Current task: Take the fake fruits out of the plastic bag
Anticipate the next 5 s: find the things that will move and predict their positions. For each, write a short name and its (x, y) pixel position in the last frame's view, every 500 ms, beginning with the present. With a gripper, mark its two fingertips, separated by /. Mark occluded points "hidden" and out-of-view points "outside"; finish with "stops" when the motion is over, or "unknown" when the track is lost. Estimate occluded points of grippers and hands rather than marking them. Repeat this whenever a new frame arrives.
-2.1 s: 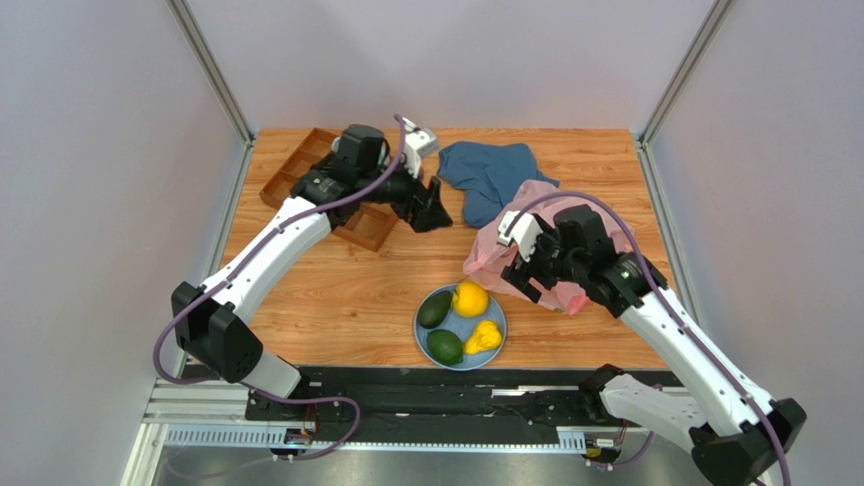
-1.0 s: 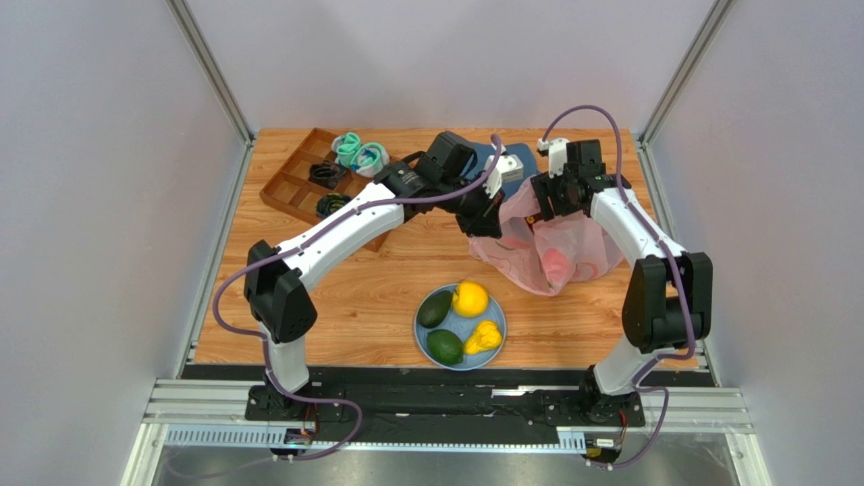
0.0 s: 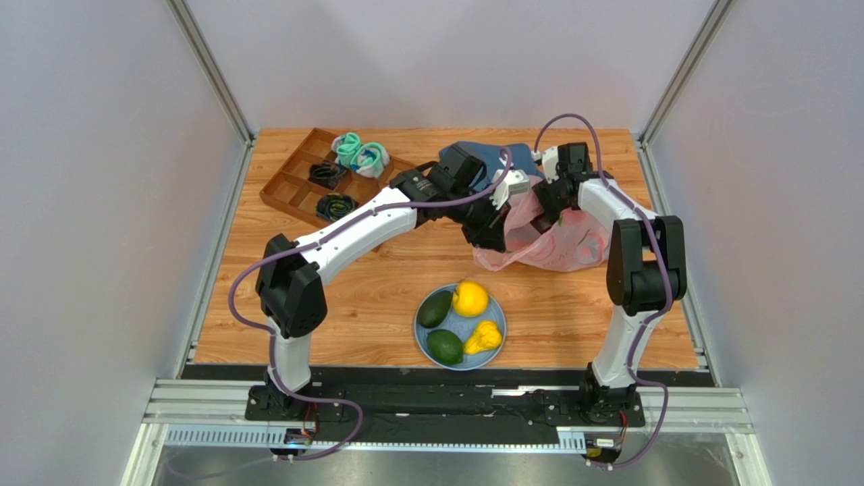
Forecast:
pink plastic bag: (547, 232) (556, 238) (552, 244) (556, 235) (550, 232) (555, 222) (551, 212) (549, 207) (556, 200) stops
green apple: hidden hidden hidden hidden hidden hidden (555, 201) (551, 197) (541, 209) (498, 309) (490, 298)
robot's left gripper: (507, 251)/(507, 251) (510, 237)/(510, 237) (509, 233)/(509, 233) (509, 228)/(509, 228) (501, 210)/(501, 210) (503, 216)/(503, 216) (502, 219)/(502, 219) (503, 222)/(503, 222) (507, 207)/(507, 207) (496, 218)/(496, 218) (493, 218)/(493, 218)
robot's right gripper: (557, 216)/(581, 203) (542, 240)/(556, 230) (527, 240)/(537, 234) (560, 206)/(587, 197) (514, 244)/(526, 237) (555, 222)/(570, 220) (546, 205)/(577, 200) (544, 198)/(566, 193) (542, 226)/(562, 216) (506, 324)/(517, 304) (495, 313)/(507, 294)

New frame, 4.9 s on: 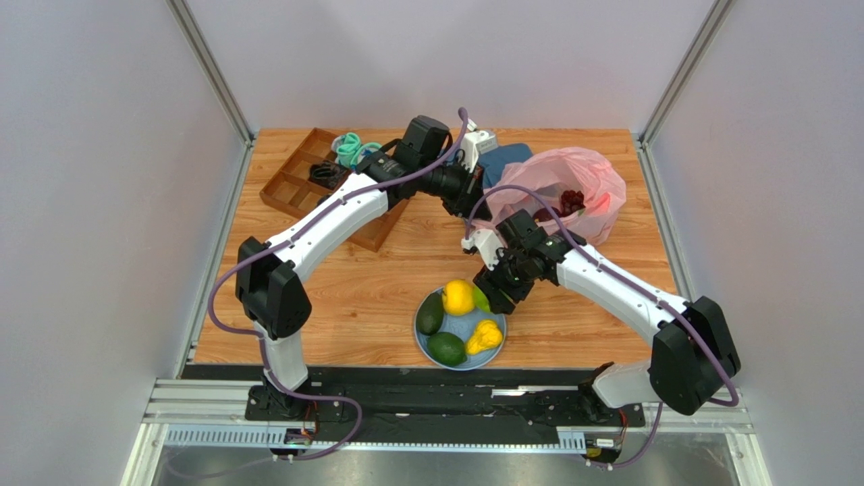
pink plastic bag: (555, 197) (555, 197) (547, 204) (538, 220) (535, 219) (536, 218) (537, 217) (540, 214) (540, 213) (537, 218) (544, 221)
dark red apple: (545, 219) (549, 219) hidden hidden hidden hidden hidden (462, 320) stops
robot's right gripper: (495, 311)/(507, 292) (489, 323)/(507, 291) (527, 242)/(553, 215) (533, 263)/(553, 253) (532, 221)/(562, 212) (536, 221)/(558, 214) (529, 223)/(551, 204) (476, 330)/(476, 302) (466, 342)/(459, 299) (516, 249)/(543, 212) (586, 258)/(610, 249)

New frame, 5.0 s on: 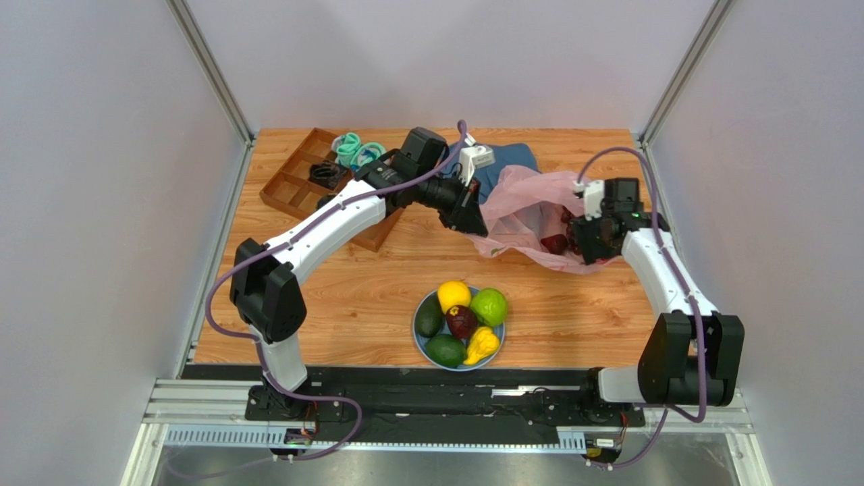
pink plastic bag: (544, 220) (553, 230) (551, 230) (548, 232) (544, 235) (540, 239) (541, 235) (539, 225) stops
robot's left gripper: (489, 235)/(489, 235) (499, 258)/(499, 258) (501, 257)/(501, 257) (500, 257)/(500, 257) (500, 256)/(500, 256) (497, 254)/(497, 254) (502, 242)/(502, 243) (448, 196)/(467, 217) (374, 200)/(398, 226) (373, 207)/(396, 233) (378, 208)/(400, 233)
robot's right gripper: (586, 258)/(610, 249) (575, 240)/(599, 234) (561, 246)/(597, 239) (530, 239)/(561, 222) (527, 239)/(554, 219) (546, 244)/(560, 230) (541, 229)/(554, 214) (502, 299)/(506, 275) (446, 335)/(442, 313) (438, 330)/(434, 308) (439, 332)/(436, 310)

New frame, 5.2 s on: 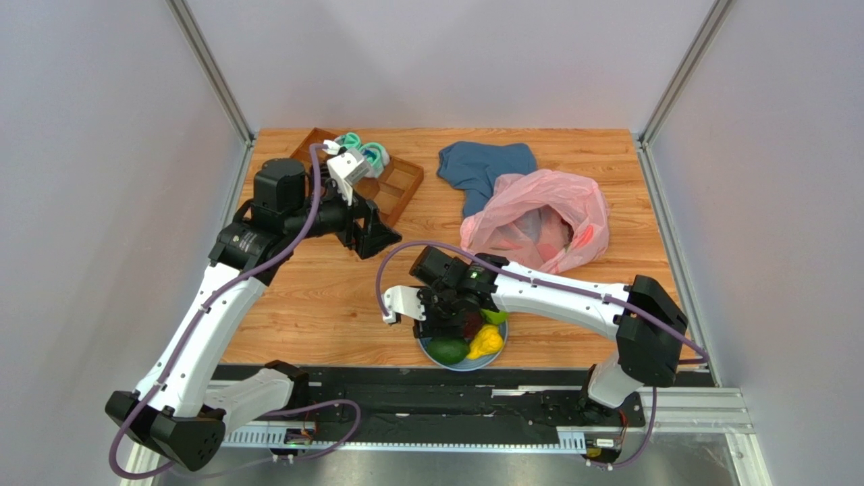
small dark red pear-shaped fruit: hidden hidden hidden (417, 345) (394, 373) (394, 373) (394, 373) (397, 374) (406, 365) (419, 343) (433, 325)
robot's left gripper: (379, 211)/(401, 235) (378, 214)/(401, 236) (358, 225)/(387, 235) (361, 224)/(390, 232) (361, 254)/(387, 258) (382, 342)/(406, 347) (371, 355)/(400, 362) (382, 368)/(400, 375) (402, 367)/(402, 367) (411, 339)/(411, 339) (431, 324)/(431, 324)
robot's right gripper: (440, 333)/(437, 311) (444, 334)/(441, 315) (452, 340)/(448, 315) (449, 334)/(445, 302) (463, 286)/(471, 255) (493, 235)/(513, 209) (491, 209)/(517, 184) (495, 201)/(523, 177) (496, 203)/(526, 180) (508, 220)/(538, 195) (520, 218)/(552, 192)

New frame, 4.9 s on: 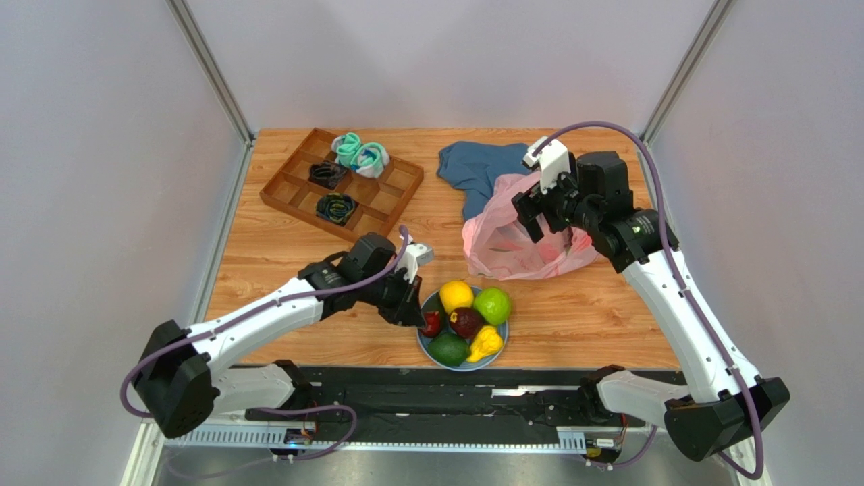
small dark red pear-shaped fruit: (429, 324) (444, 327) (447, 325) (411, 345) (359, 336) (343, 328) (316, 362) (316, 370) stops
robot's left gripper: (423, 322)/(423, 322) (438, 327)/(438, 327) (429, 323)/(443, 329) (423, 314)/(441, 324) (374, 288)/(404, 294) (340, 295)/(376, 291) (323, 329)/(361, 322) (313, 331)/(350, 318) (297, 284)/(333, 274) (307, 342)/(346, 336) (289, 348)/(328, 341)
robot's right gripper: (520, 218)/(552, 192) (519, 221)/(550, 194) (520, 220)/(552, 193) (529, 222)/(563, 197) (530, 238)/(563, 214) (525, 241)/(556, 217) (526, 246)/(557, 221) (521, 250)/(551, 226) (483, 271)/(498, 242) (473, 261)/(488, 232) (461, 252)/(477, 225)

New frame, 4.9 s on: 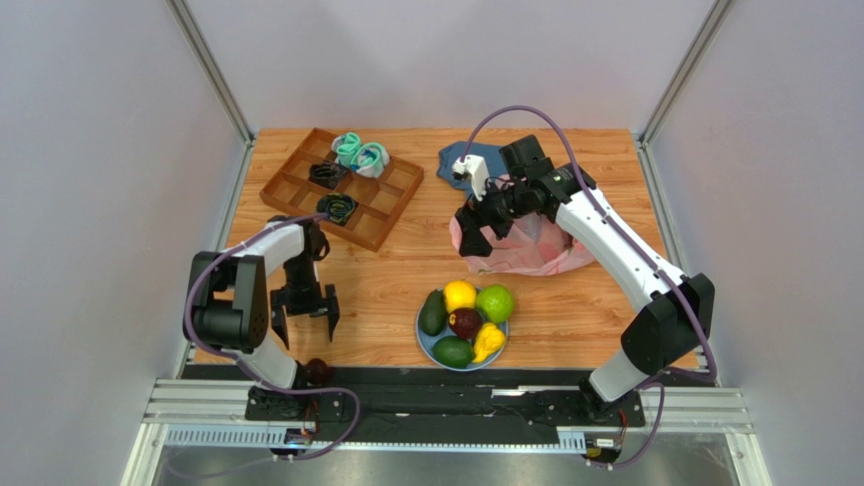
pink plastic bag: (528, 227) (524, 227) (523, 227) (487, 250) (480, 240) (467, 243) (468, 250) (459, 251) stops
robot's left gripper: (289, 347)/(328, 340) (327, 374)/(366, 363) (335, 289)/(372, 283) (259, 235)/(291, 216) (265, 238)/(295, 220) (265, 225)/(293, 206) (250, 219)/(276, 197) (242, 217)/(268, 193) (242, 215)/(268, 191) (242, 219)/(268, 195) (243, 224)/(269, 200)
robot's right gripper: (461, 253)/(477, 226) (455, 249)/(472, 226) (450, 246)/(465, 224) (377, 314)/(375, 284) (396, 263)/(413, 238) (389, 254)/(404, 217) (326, 301)/(341, 277) (352, 265)/(371, 232) (307, 280)/(317, 259) (304, 327)/(322, 309) (302, 371)/(316, 349)

